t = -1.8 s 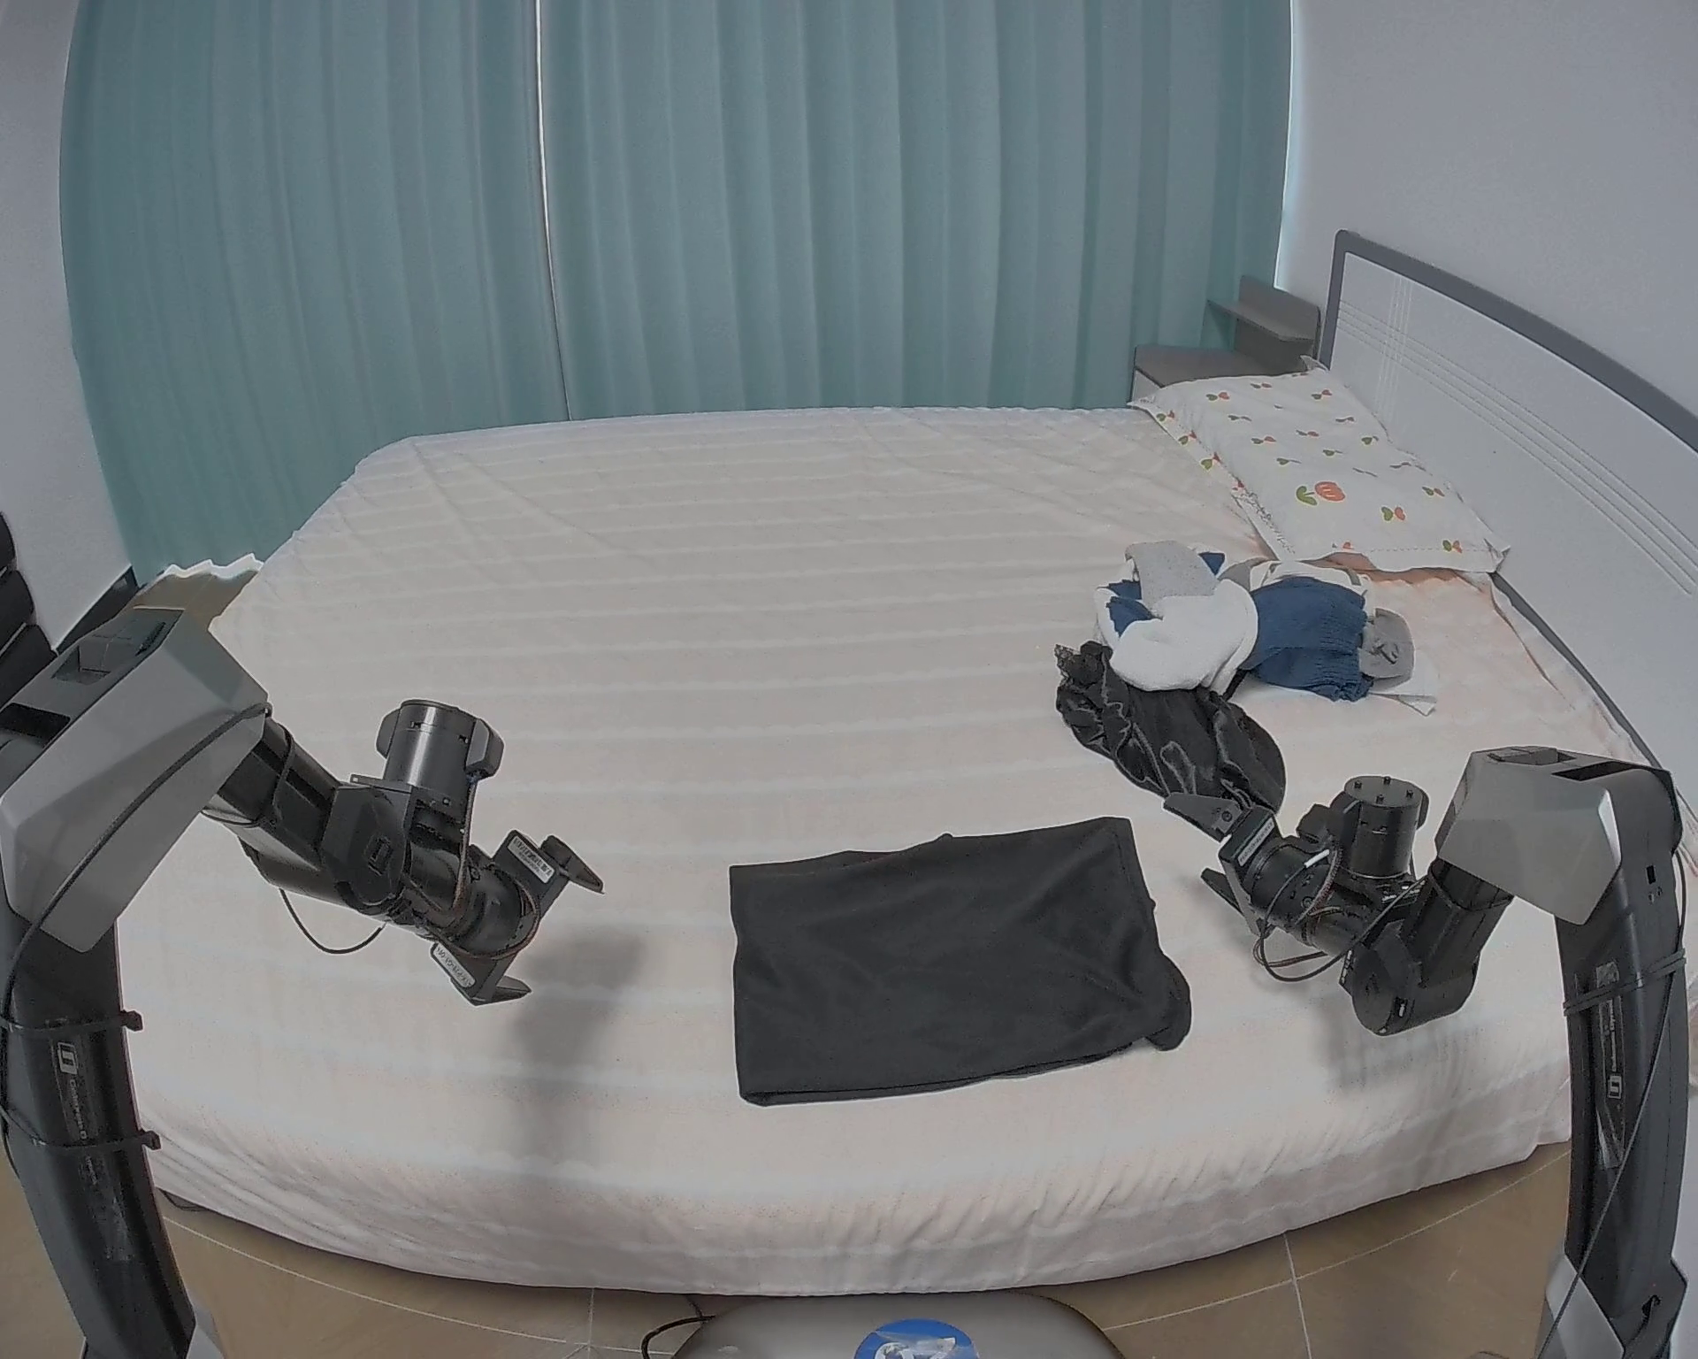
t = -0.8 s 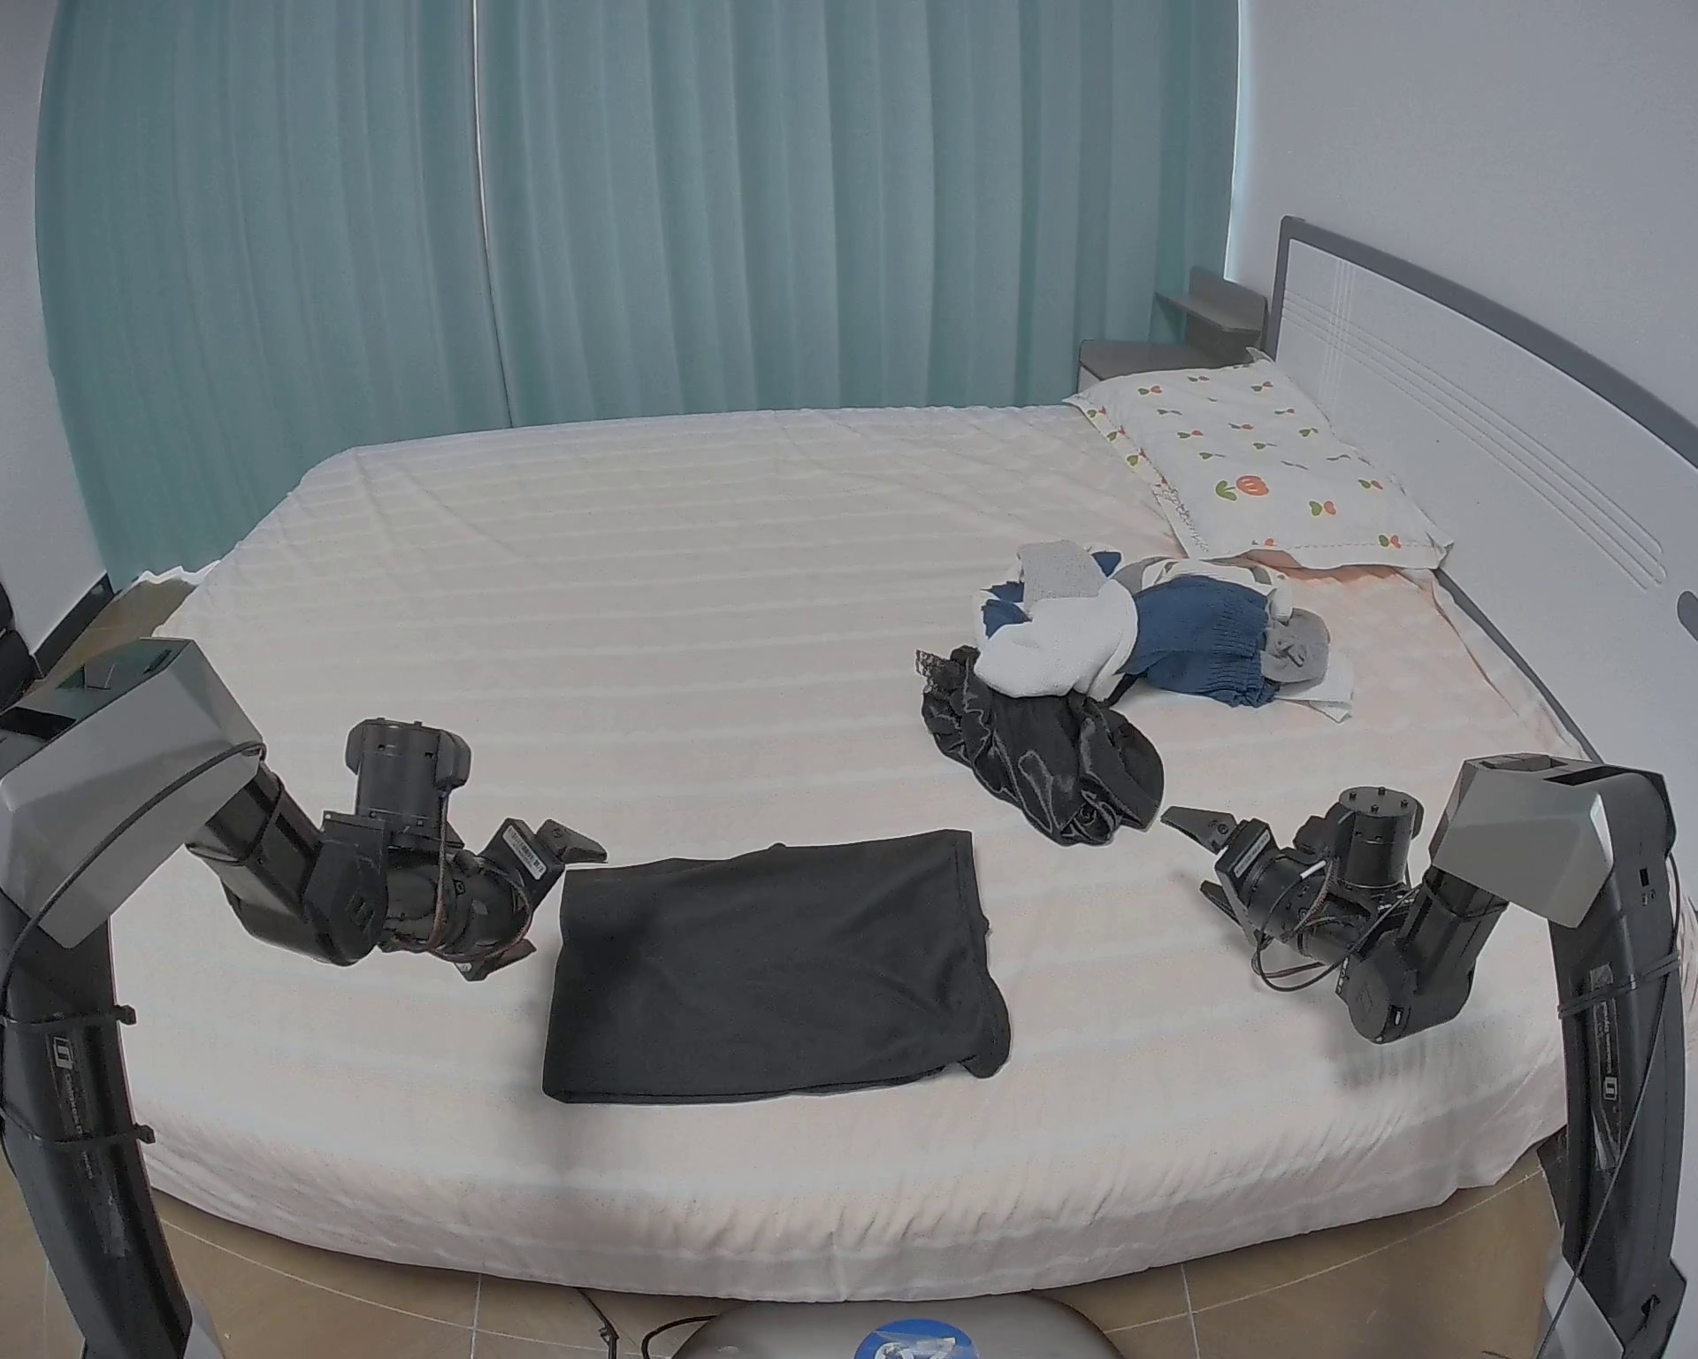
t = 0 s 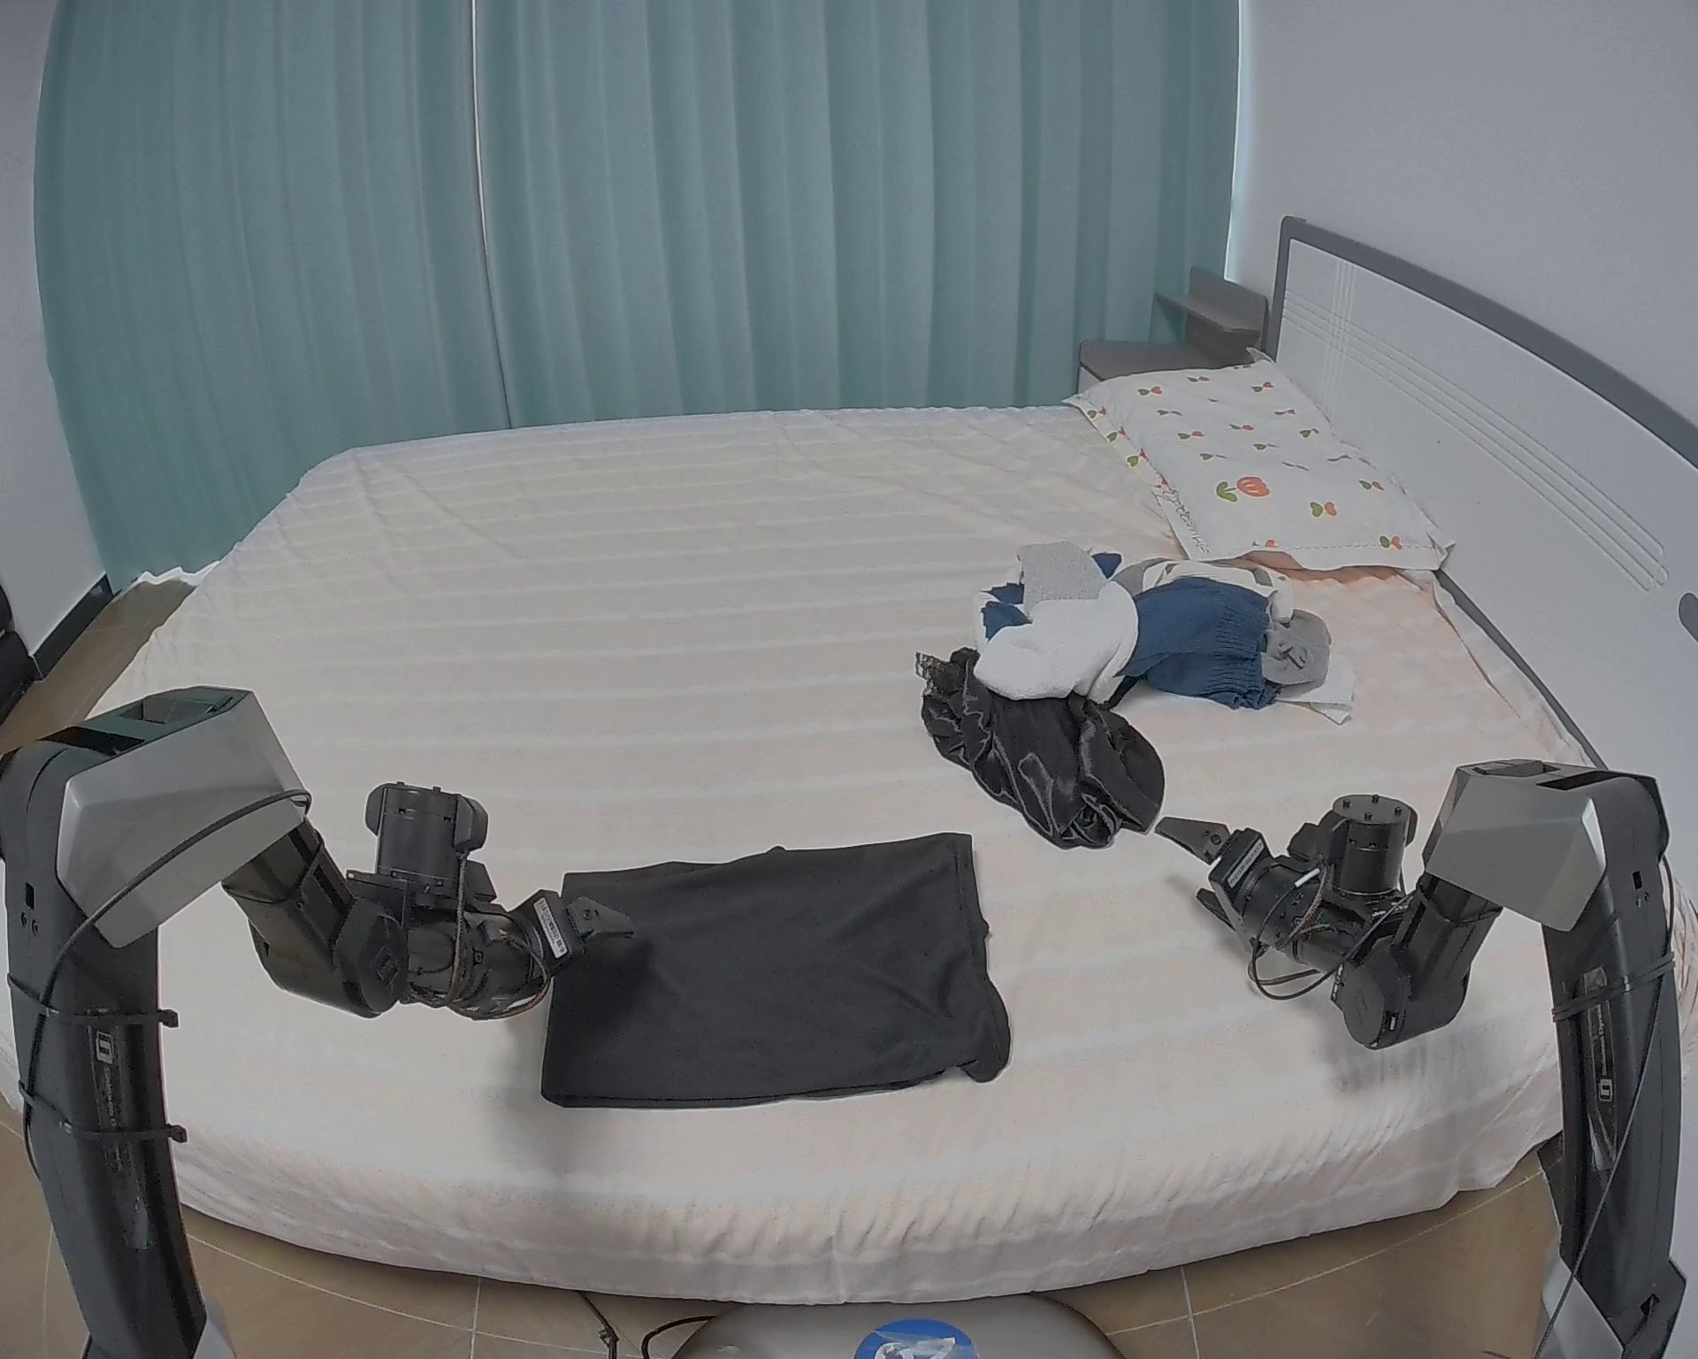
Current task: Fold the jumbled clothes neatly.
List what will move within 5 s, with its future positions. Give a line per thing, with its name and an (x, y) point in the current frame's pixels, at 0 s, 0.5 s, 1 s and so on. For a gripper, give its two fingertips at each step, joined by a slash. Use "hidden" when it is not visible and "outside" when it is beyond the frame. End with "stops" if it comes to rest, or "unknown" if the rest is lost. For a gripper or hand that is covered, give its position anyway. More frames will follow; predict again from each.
folded black garment: (772, 971) (772, 971) (772, 972) (769, 974) (767, 977) (766, 983) (758, 991) (756, 997) (757, 1006) (761, 1017) (764, 1025)
robot's left gripper: (544, 982)/(627, 926) (559, 980)/(646, 928) (567, 983)/(648, 935) (598, 964)/(604, 961) (588, 962)/(594, 958) (575, 965)/(581, 961) (567, 961)/(573, 957) (563, 969)/(569, 965) (560, 981)/(567, 978) (551, 999)/(581, 980) (519, 993)/(603, 927)
robot's right gripper: (1166, 819)/(1204, 886) (1164, 818)/(1201, 885) (1163, 818)/(1201, 884) (1162, 821)/(1200, 888) (1162, 822)/(1201, 888) (1163, 824)/(1202, 890) (1162, 826)/(1201, 892) (1162, 829)/(1202, 894) (1161, 830)/(1201, 894) (1160, 830)/(1201, 895) (1140, 847)/(1185, 906)

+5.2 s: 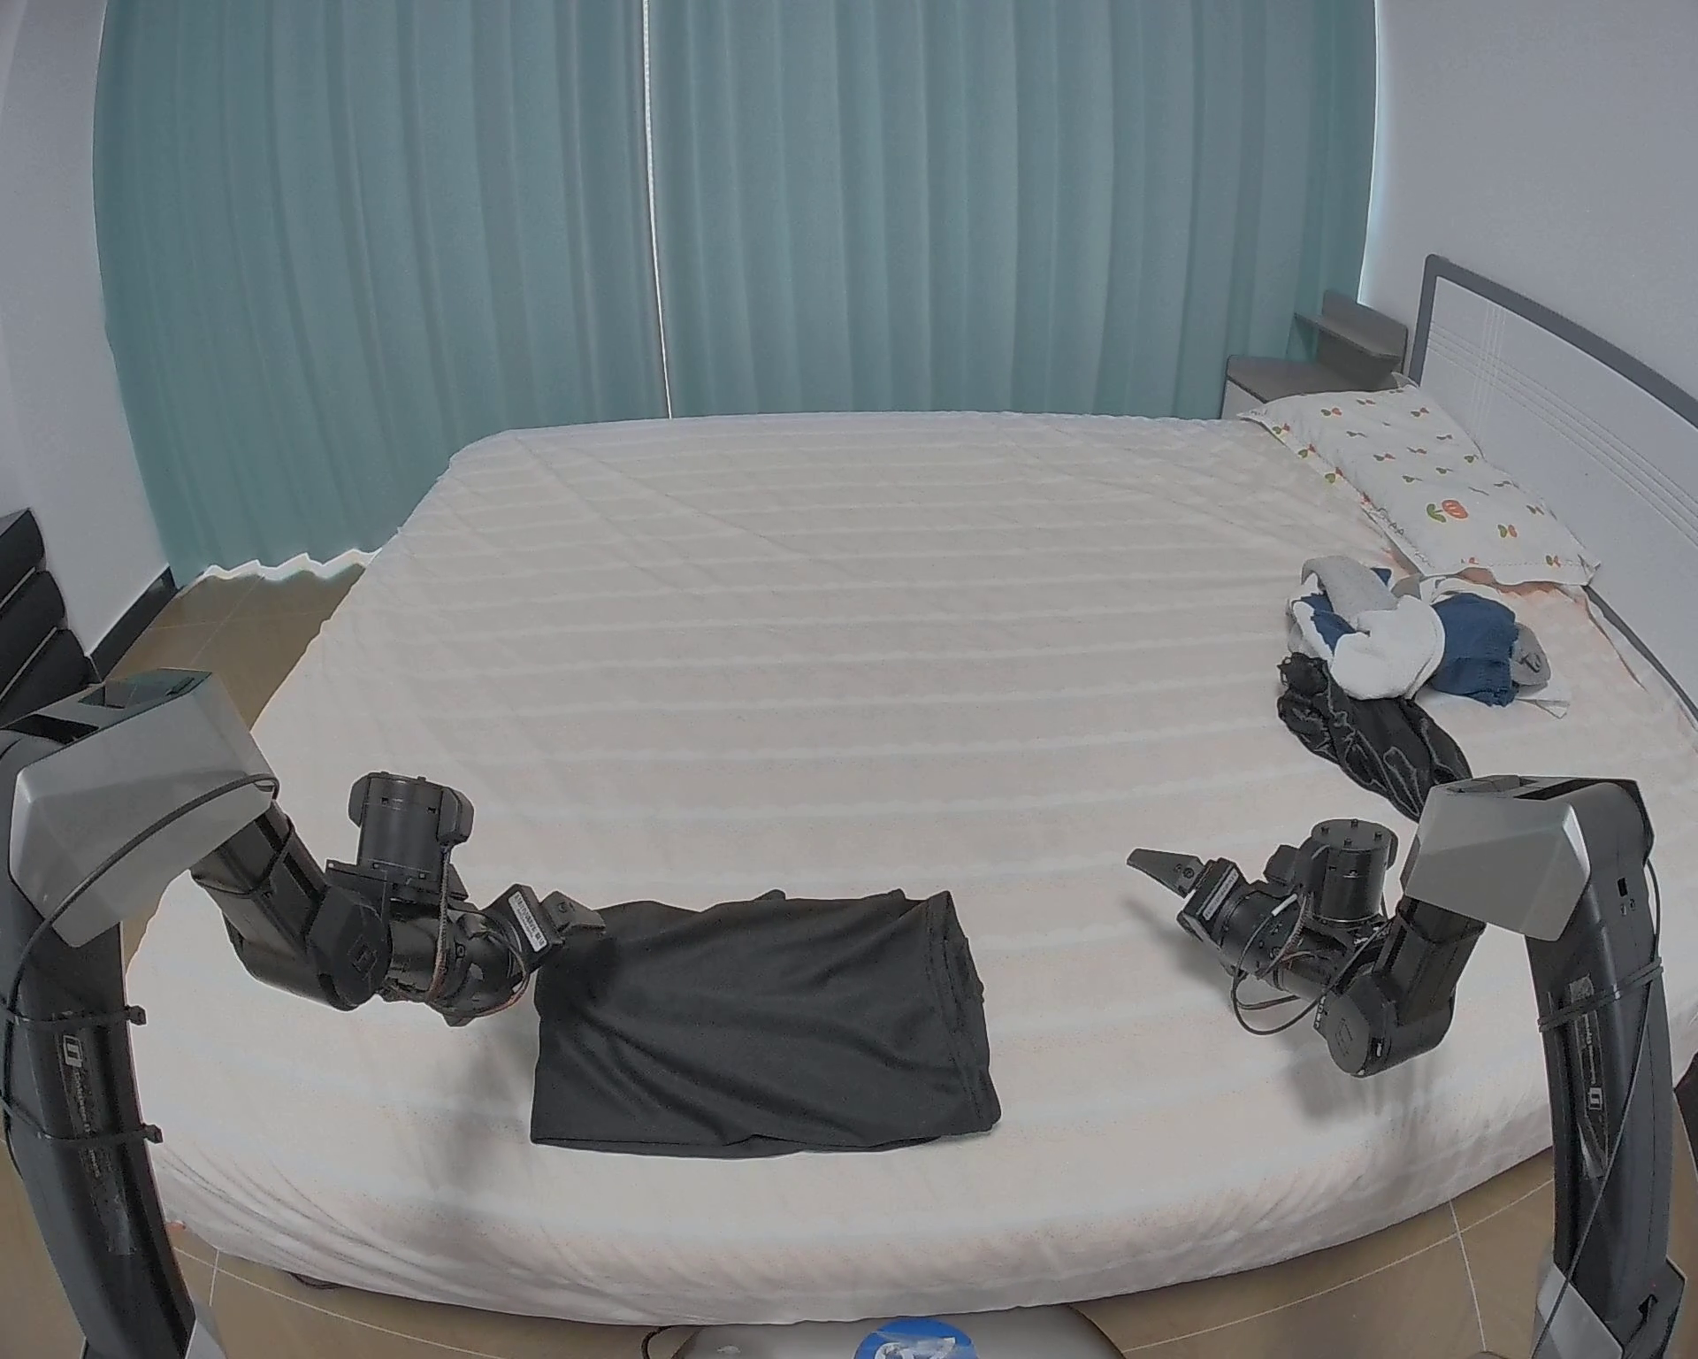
folded black garment: (764, 1025) (809, 1025) (860, 1038) stops
robot's left gripper: (517, 991)/(601, 926) (503, 989)/(585, 925) (503, 988)/(585, 923) (508, 975)/(587, 906) (577, 950)/(661, 881) (630, 948)/(720, 885) (678, 923)/(685, 918) (631, 905)/(637, 901) (611, 938)/(672, 887) (596, 957)/(672, 877) (589, 954)/(663, 871)
robot's right gripper: (1140, 849)/(1185, 908) (1082, 888)/(1134, 940) (1023, 1008)/(1090, 1034) (1030, 1087)/(1099, 1080) (1080, 1103)/(1084, 1102) (1086, 1106)/(1090, 1105) (1085, 1106)/(1089, 1105) (1085, 1107)/(1089, 1106) (1052, 1099)/(1111, 1082) (1059, 933)/(1130, 947) (1001, 868)/(1076, 900)

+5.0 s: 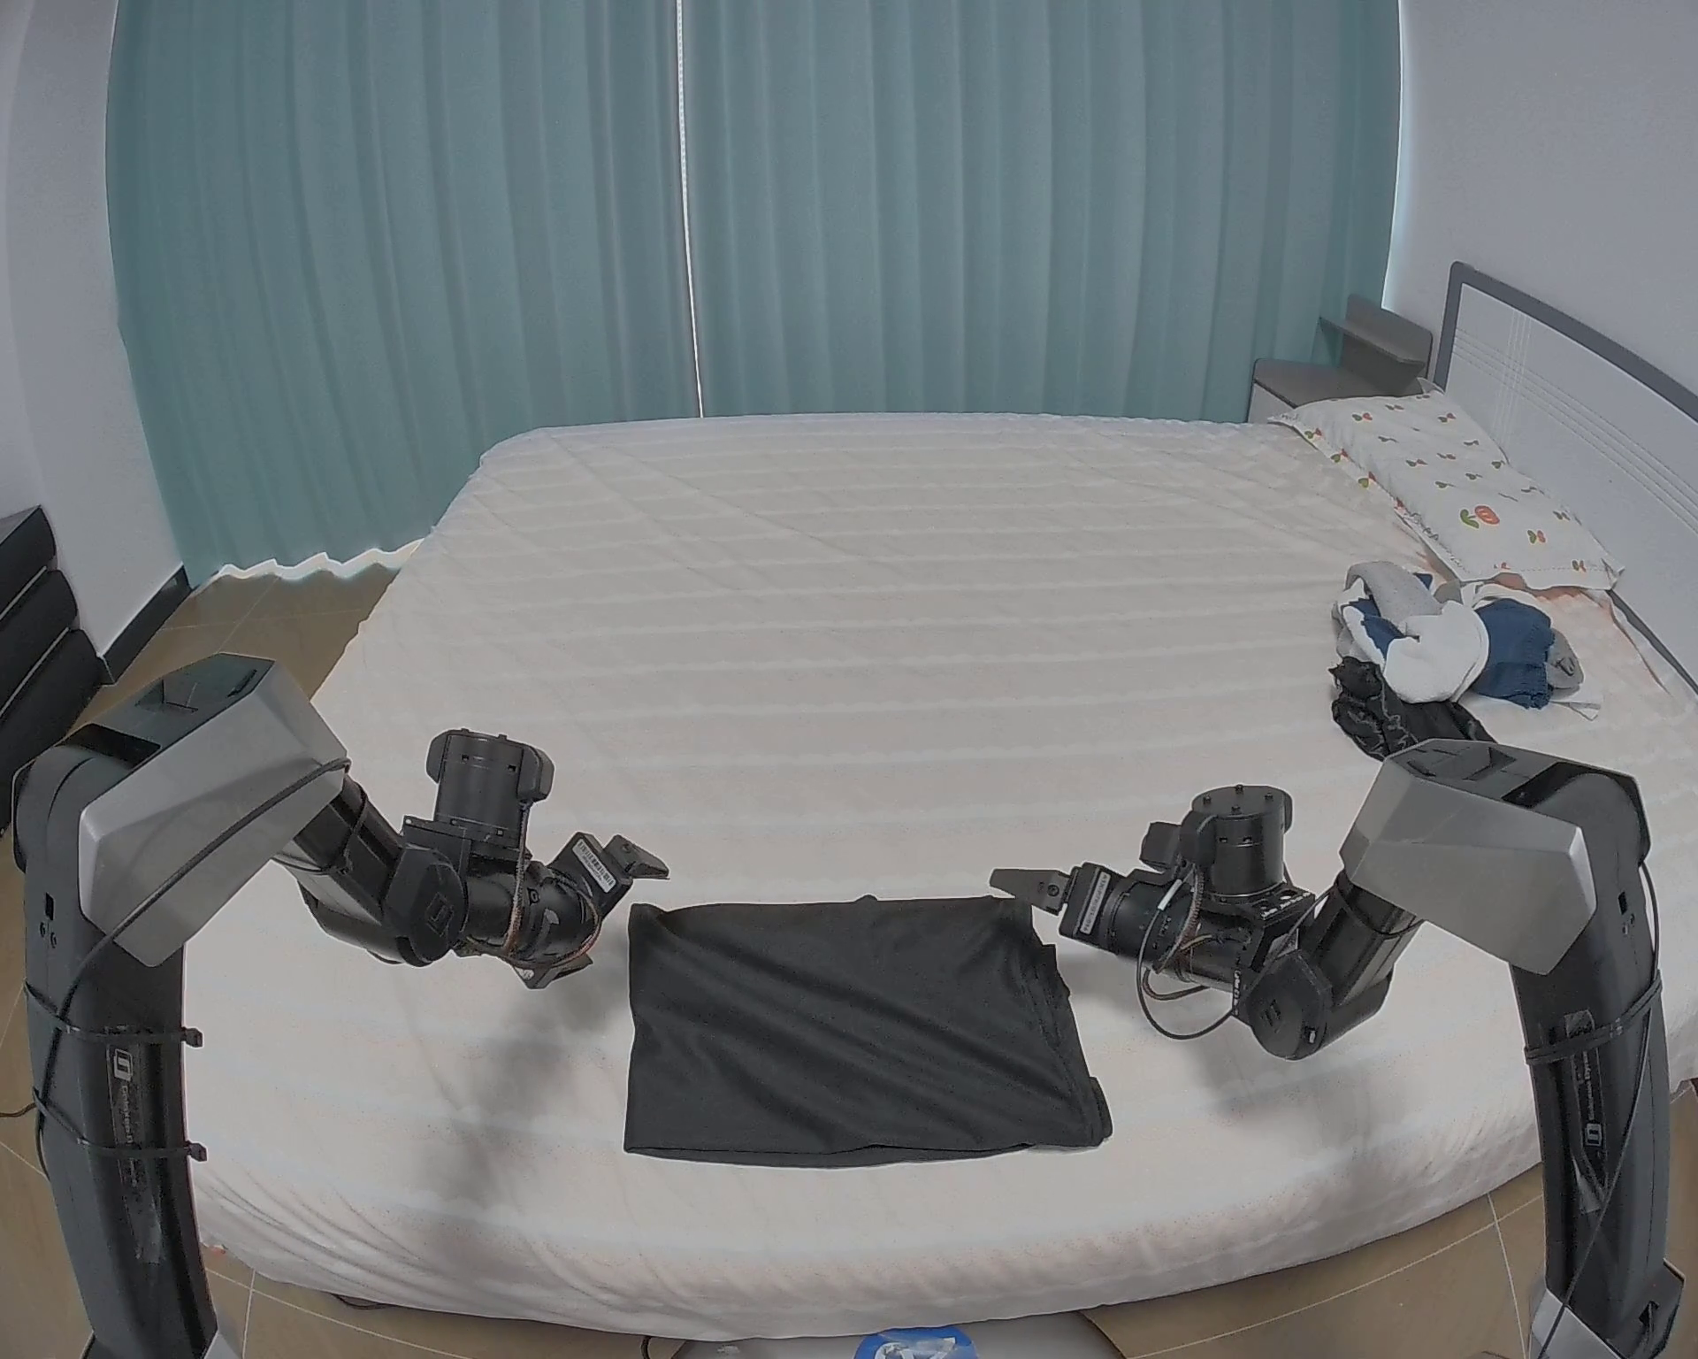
robot's right gripper: (1001, 868)/(1076, 900) (968, 868)/(1040, 906) (1010, 884)/(1014, 886) (1038, 858)/(1041, 861) (1053, 844)/(1056, 847) (1054, 850)/(1058, 853) (1045, 840)/(1111, 892) (1046, 962)/(1124, 1004) (1044, 1084)/(1128, 1093) (1100, 1113)/(1104, 1113) (1108, 1123)/(1113, 1123)

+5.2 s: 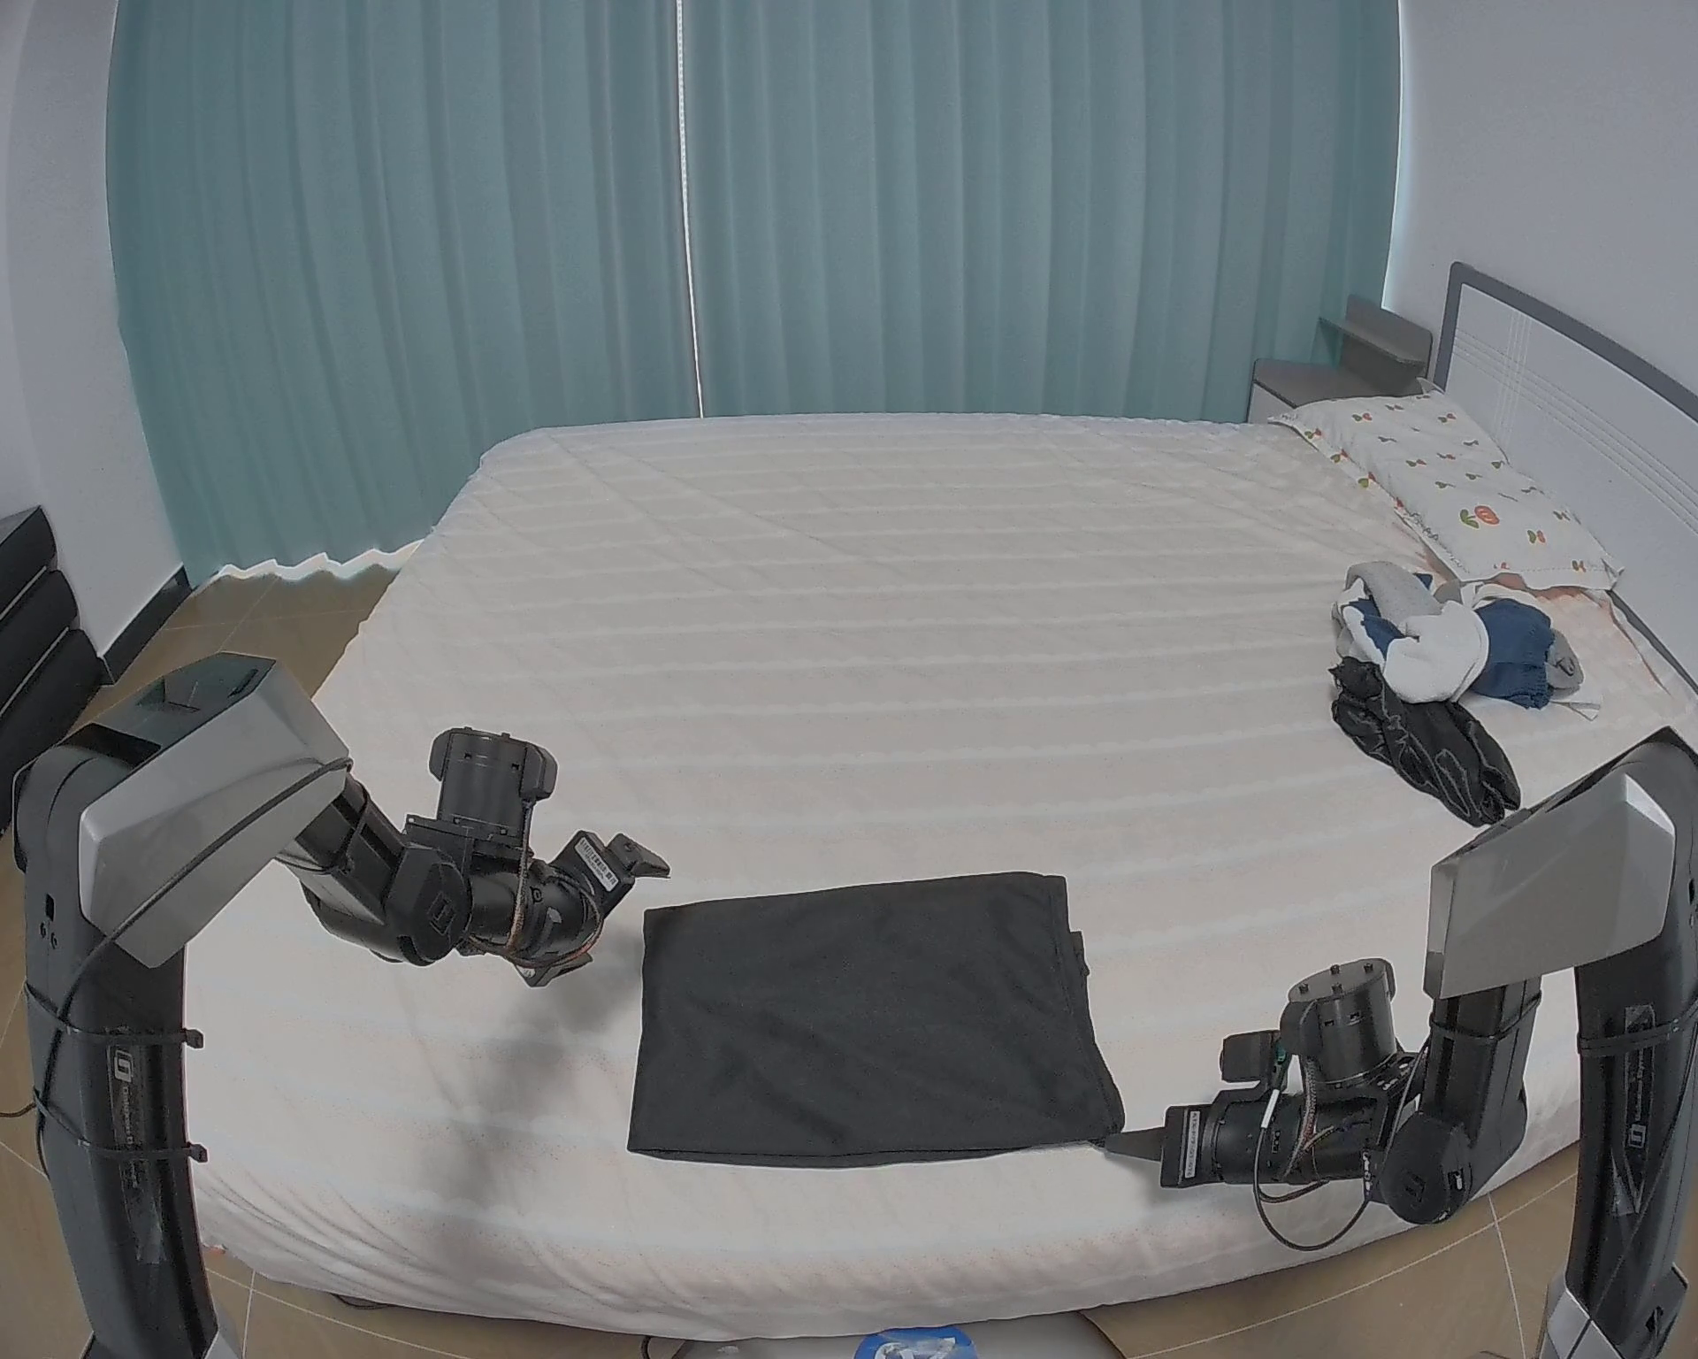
robot's left gripper: (591, 952)/(666, 870) (589, 957)/(663, 874) (538, 876)/(618, 786) (342, 805)/(435, 711) (150, 853)/(245, 799) (10, 901)/(111, 892) outside/(19, 977) outside outside (9, 1080)/(130, 1136) (35, 1114)/(146, 1153)
robot's right gripper: (1112, 1134)/(1117, 1133) (1105, 1090)/(1183, 1089) (1294, 931)/(1357, 952) (1430, 845)/(1481, 867) (1505, 974)/(1555, 954) (1535, 1174)/(1593, 1091) (1580, 1201)/(1677, 1057) (1680, 1172)/outside (1545, 1240)/(1675, 1067) (1569, 1186)/(1672, 1071) (1626, 1132)/outside

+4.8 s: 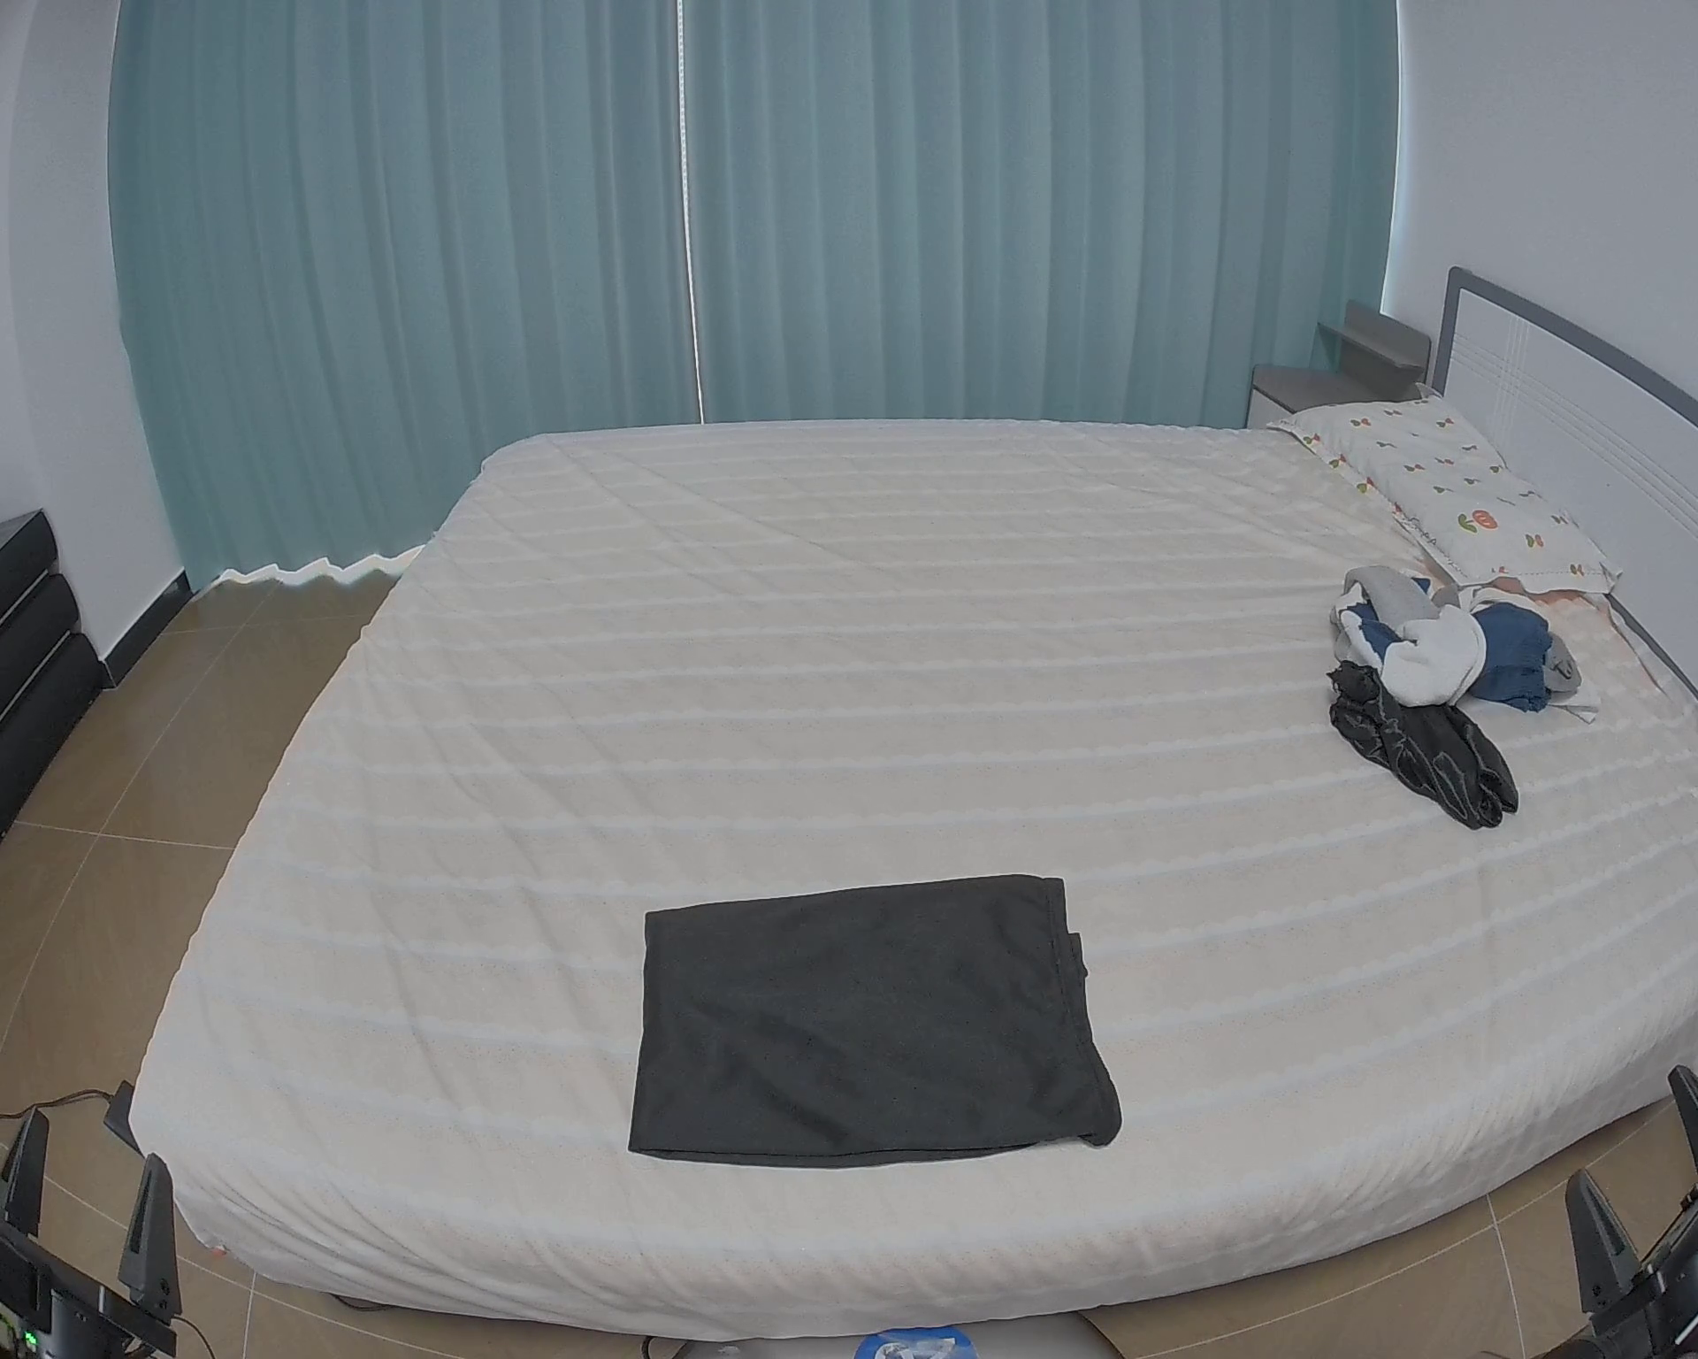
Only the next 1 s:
robot's left gripper: (43, 1114)/(156, 1160) (78, 1130)/(198, 1194) (80, 1133)/(202, 1198)

